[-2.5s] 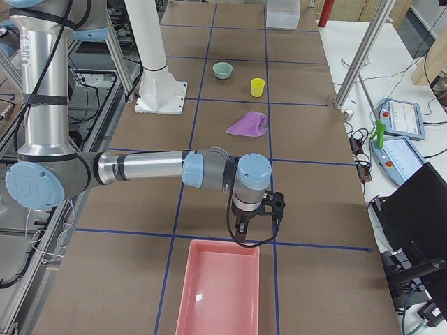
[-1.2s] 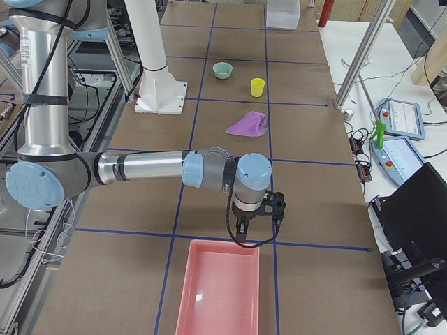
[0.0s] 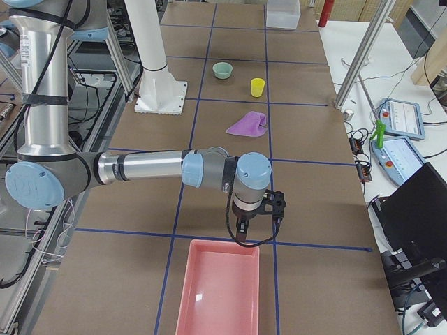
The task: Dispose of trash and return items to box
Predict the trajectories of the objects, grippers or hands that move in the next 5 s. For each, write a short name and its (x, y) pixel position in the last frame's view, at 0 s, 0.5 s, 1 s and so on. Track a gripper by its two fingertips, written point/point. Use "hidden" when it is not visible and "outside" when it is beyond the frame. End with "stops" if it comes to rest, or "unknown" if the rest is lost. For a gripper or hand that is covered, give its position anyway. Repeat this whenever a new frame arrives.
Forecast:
mint green bowl: (222, 70) (222, 70) (222, 70) (222, 70) (222, 70) (222, 70) (222, 70) (222, 70) (222, 70) (221, 68) (221, 58)
robot's left gripper: outside outside outside outside/(252, 5) (236, 22)/(239, 27) (224, 44)/(226, 51) (224, 58)/(226, 66) (224, 60)/(225, 68) (222, 66)/(223, 70) (221, 68)/(221, 69) (219, 57)/(219, 57)

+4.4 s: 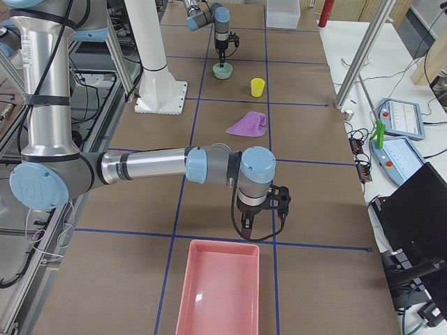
mint green bowl: (222, 70) (220, 63) (237, 43) (267, 25) (286, 9) (288, 1) (286, 1) (284, 1) hidden hidden hidden
robot's left gripper: (221, 68)/(221, 70) (219, 62)/(219, 62) (233, 42)/(233, 42) (268, 24)/(268, 24) (282, 7)/(282, 7) outside (278, 0)/(278, 0) (276, 4)/(276, 4) (274, 6)/(278, 7) (276, 2)/(284, 4) outside
robot's right gripper: (248, 208)/(245, 233) (248, 207)/(246, 232) (250, 205)/(248, 230) (252, 197)/(251, 222) (253, 192)/(252, 217) (254, 187)/(252, 211) (254, 185)/(252, 209) (253, 185)/(251, 209) (253, 185)/(251, 209) stops

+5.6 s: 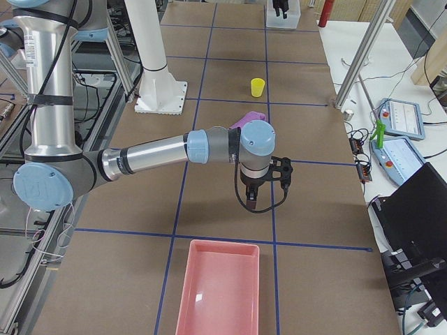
yellow cup: (258, 87) (258, 87) (258, 87) (258, 87) (259, 85) (263, 73) (268, 61) (273, 48) (276, 32) (279, 15) (281, 6)
robot's left gripper: (277, 20)/(283, 22) (262, 47)/(267, 52) (256, 61)/(261, 68) (252, 71)/(257, 79) (254, 79)/(259, 85) (254, 84)/(256, 87) (257, 76)/(258, 76) (269, 46)/(269, 46) (275, 18)/(275, 18) (277, 6)/(277, 7) (279, 2)/(279, 3)
robot's right gripper: (252, 180)/(251, 205) (252, 177)/(251, 201) (251, 177)/(250, 201) (251, 176)/(249, 200) (250, 174)/(249, 197) (248, 166)/(249, 189) (245, 140)/(247, 160) (252, 115)/(255, 130) (257, 112)/(259, 127) (246, 118)/(247, 131) (246, 122)/(246, 126)

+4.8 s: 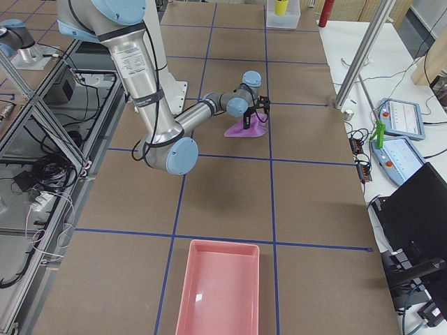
purple cloth: (248, 126) (256, 124) (263, 121) (269, 126) (268, 152) (265, 173) (259, 182) (250, 199) (238, 234) (227, 266) (219, 290)
robot's left gripper: (277, 5)/(278, 5) outside outside outside outside outside outside outside outside outside outside
robot's right gripper: (245, 122)/(245, 131) (250, 117)/(250, 117) (263, 110)/(263, 111) (274, 124)/(274, 125) (273, 148)/(273, 149) (268, 166)/(268, 167) (258, 176)/(258, 177) (252, 186)/(252, 188) (243, 227)/(243, 228) (232, 260)/(231, 262) (222, 284)/(222, 286)

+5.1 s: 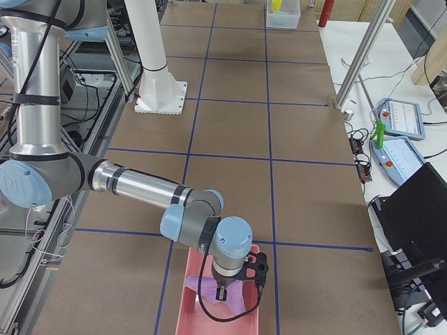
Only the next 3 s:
purple cloth: (218, 292) (221, 298) (223, 301) stops
robot's left gripper: outside outside/(283, 2) outside/(269, 5) outside/(256, 1) outside/(250, 0) stops
robot's right gripper: (222, 284)/(222, 288) (235, 267)/(233, 294) (250, 232)/(246, 260) (249, 216)/(245, 242) (242, 211)/(237, 235) stops

